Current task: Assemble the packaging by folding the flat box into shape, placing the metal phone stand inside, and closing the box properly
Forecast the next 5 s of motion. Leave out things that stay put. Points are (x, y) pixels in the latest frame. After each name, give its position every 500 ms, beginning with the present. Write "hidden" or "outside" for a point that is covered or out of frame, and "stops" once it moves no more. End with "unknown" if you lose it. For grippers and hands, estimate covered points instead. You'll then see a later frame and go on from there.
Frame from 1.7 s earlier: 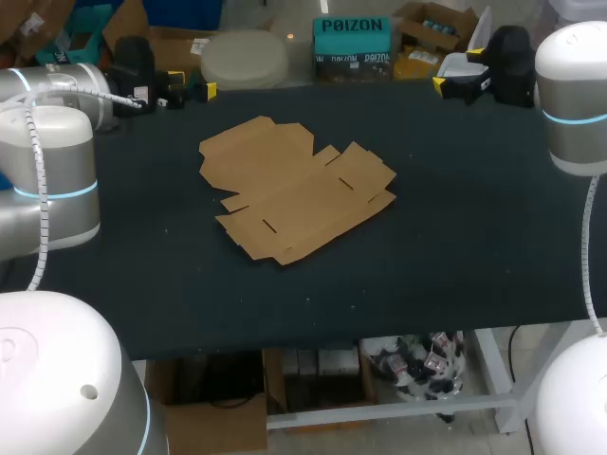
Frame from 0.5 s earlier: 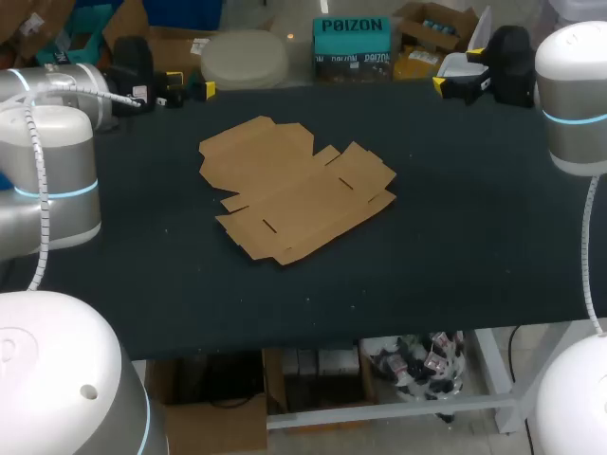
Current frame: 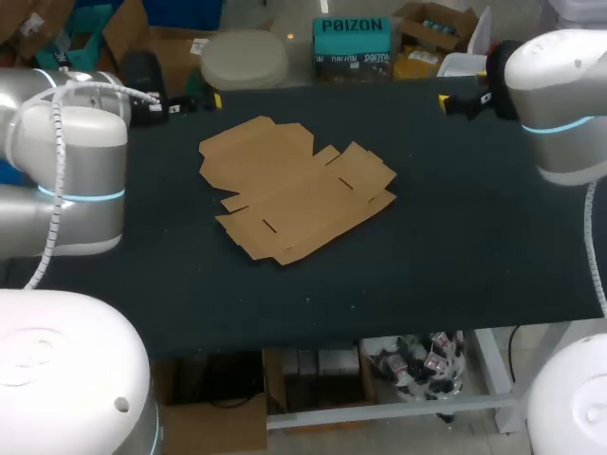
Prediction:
robot's left gripper: (195, 105) (191, 114) (191, 116) (191, 138) (189, 159) (188, 167) (189, 171) (187, 177) stops
robot's right gripper: (466, 90) (482, 97) (480, 97) (469, 105) (460, 121) (430, 131) (415, 139) (399, 149) (383, 153) (376, 162) (379, 164)

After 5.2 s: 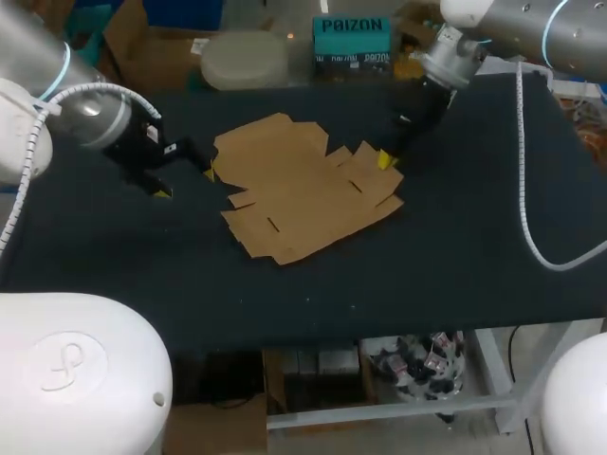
flat brown cardboard box: (303, 190) (305, 195) (306, 196) (306, 196) (306, 196) (306, 196) (315, 203) (313, 206) (316, 211) (321, 216) (322, 224)
robot's right gripper: (386, 164) (394, 179) (403, 181) (407, 178) (394, 175) (387, 180) (397, 187) (397, 200) (402, 209) (407, 216) (409, 225)

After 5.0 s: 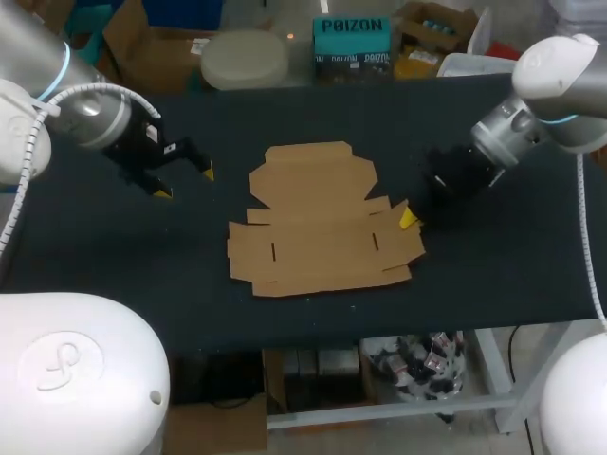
robot's left gripper: (185, 181) (185, 181) (185, 181) (186, 176) (189, 182) (191, 181) (205, 189) (214, 194) (215, 192) (218, 198) (224, 207)
robot's right gripper: (409, 225) (412, 227) (426, 209) (446, 177) (446, 173) (443, 170) (434, 183) (428, 181) (418, 182) (412, 194) (414, 200)

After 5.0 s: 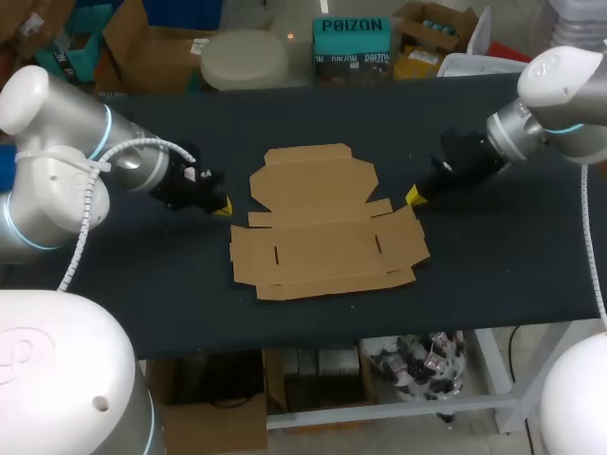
robot's left gripper: (224, 207) (233, 210) (234, 212) (235, 214) (236, 215) (240, 218) (240, 218) (244, 217) (246, 214) (251, 213) (253, 213)
robot's right gripper: (414, 200) (405, 198) (400, 200) (398, 202) (394, 204) (393, 204) (391, 203) (386, 201) stops

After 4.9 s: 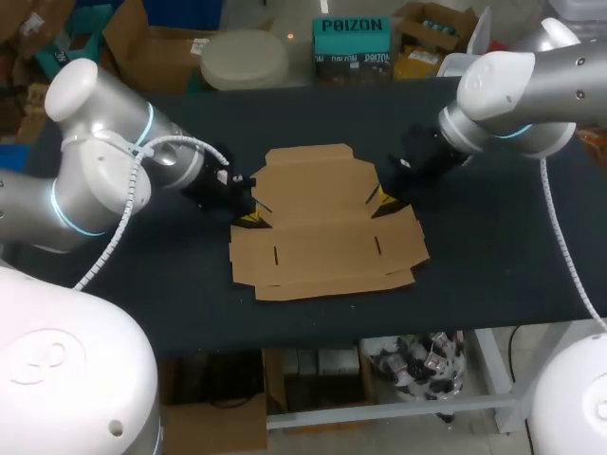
robot's left gripper: (252, 213) (256, 213) (260, 213) (262, 214) (264, 214) (267, 215) (269, 216) (273, 217) stops
robot's right gripper: (384, 200) (379, 199) (375, 201) (374, 205) (374, 209) (373, 206) (372, 205) (371, 205) (370, 206) (365, 210) (361, 213)

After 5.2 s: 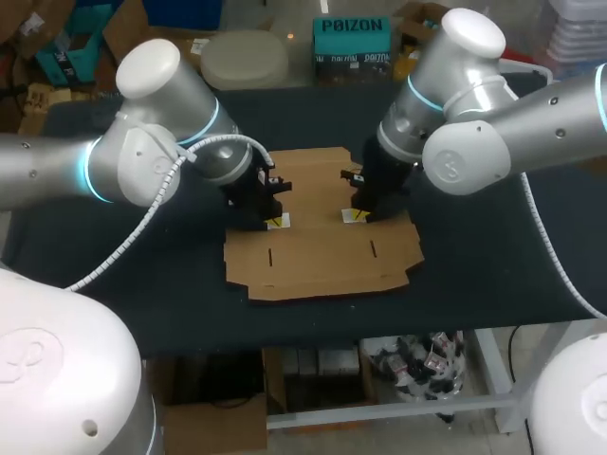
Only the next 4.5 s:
robot's left gripper: (275, 219) (274, 216) (271, 211) (261, 200) (246, 197) (231, 200) (213, 220) (206, 259) (200, 286) (202, 283)
robot's right gripper: (360, 215) (362, 210) (362, 204) (374, 193) (397, 189) (427, 186) (444, 195) (452, 236) (453, 258) (452, 259)

